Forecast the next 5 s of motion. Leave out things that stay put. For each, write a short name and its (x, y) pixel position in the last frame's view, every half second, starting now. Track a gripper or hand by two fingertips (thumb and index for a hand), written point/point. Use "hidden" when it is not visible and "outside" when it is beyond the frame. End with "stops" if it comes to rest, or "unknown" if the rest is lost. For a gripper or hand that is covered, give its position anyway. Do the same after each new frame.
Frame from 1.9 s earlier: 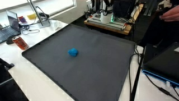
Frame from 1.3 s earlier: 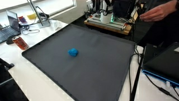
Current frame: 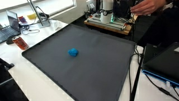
thin wooden stick with teal tip: hidden hidden hidden (117, 13) (106, 18) (86, 24) (80, 27) (80, 27) (79, 35) (79, 42) (78, 46)
human hand on the right: outside outside outside outside (152, 1)/(149, 3) (154, 3)/(149, 11) outside outside outside outside outside
gripper: (120, 6)/(135, 0) (123, 6)/(130, 3) (124, 5)/(126, 4) (115, 6)/(117, 5) (105, 12)/(107, 12) (83, 17)/(85, 18) (79, 22)/(81, 24) (79, 22)/(80, 23) (81, 31)/(83, 33) (80, 40)/(81, 41) (77, 45)/(79, 47)

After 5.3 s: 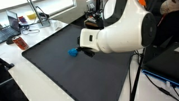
thin wooden stick with teal tip: (77, 49) (78, 50) (78, 51) hidden hidden (74, 43) (71, 42) (64, 43) (61, 44) (60, 44) (58, 44)
gripper: (79, 47)/(80, 49) (81, 50)/(81, 51) (81, 51)/(82, 52) (78, 47)/(79, 48) (76, 44)/(78, 45) (73, 40)/(75, 41) (69, 37)/(71, 38) (61, 39)/(63, 39) (57, 40)/(59, 41) (57, 41)/(58, 42) (54, 40)/(55, 41)

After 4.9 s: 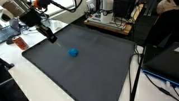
thin wooden stick with teal tip: (58, 44) (58, 44) (56, 44) (53, 45) (55, 44) (57, 42) (61, 45) (61, 47) (62, 46) (63, 44) (64, 42)
gripper: (54, 40)/(55, 41) (54, 41)/(55, 41) (52, 41)/(52, 41) (49, 42)/(50, 41) (49, 39)/(49, 39) (54, 38)/(54, 38) (59, 41)/(60, 41) (60, 42)/(60, 42) (60, 44)/(60, 44) (60, 43)/(61, 43) (63, 37)/(63, 37)

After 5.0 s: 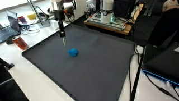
thin wooden stick with teal tip: (64, 42) (68, 40) (72, 41) (72, 43) (72, 45) (73, 46) (72, 45) (70, 43) (69, 40) (67, 41) (66, 42)
gripper: (63, 37)/(63, 37) (68, 35)/(68, 35) (71, 37)/(71, 37) (71, 39)/(71, 39) (71, 41)/(71, 41) (72, 42)/(72, 42) (71, 41)/(71, 41) (68, 38)/(69, 39) (67, 36)/(68, 36) (68, 34)/(68, 34) (65, 35)/(65, 35)

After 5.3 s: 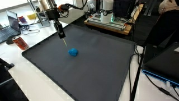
thin wooden stick with teal tip: (65, 42) (62, 45) (62, 48) (63, 50) (64, 51) (62, 49) (60, 47) (62, 46) (66, 44) stops
gripper: (63, 37)/(63, 38) (60, 41)/(60, 41) (61, 44)/(60, 44) (63, 47)/(62, 47) (64, 47)/(63, 47) (60, 46)/(60, 46) (58, 43)/(58, 43) (61, 41)/(61, 41) (65, 39)/(66, 39) (67, 39)/(68, 39) (66, 39)/(67, 39)

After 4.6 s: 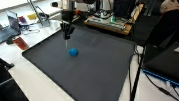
thin wooden stick with teal tip: (67, 44) (66, 44) (69, 44) (71, 44) (77, 44) (83, 45) (84, 46) (87, 47) (85, 52) (83, 55) (81, 53)
gripper: (67, 39)/(68, 39) (66, 39)/(67, 39) (67, 38)/(68, 39) (72, 39)/(73, 39) (79, 39)/(81, 40) (87, 41)/(88, 42) (87, 42)/(89, 43) (92, 44)/(93, 45) (93, 52)/(94, 54) (89, 54)/(89, 55) (86, 51)/(86, 52)

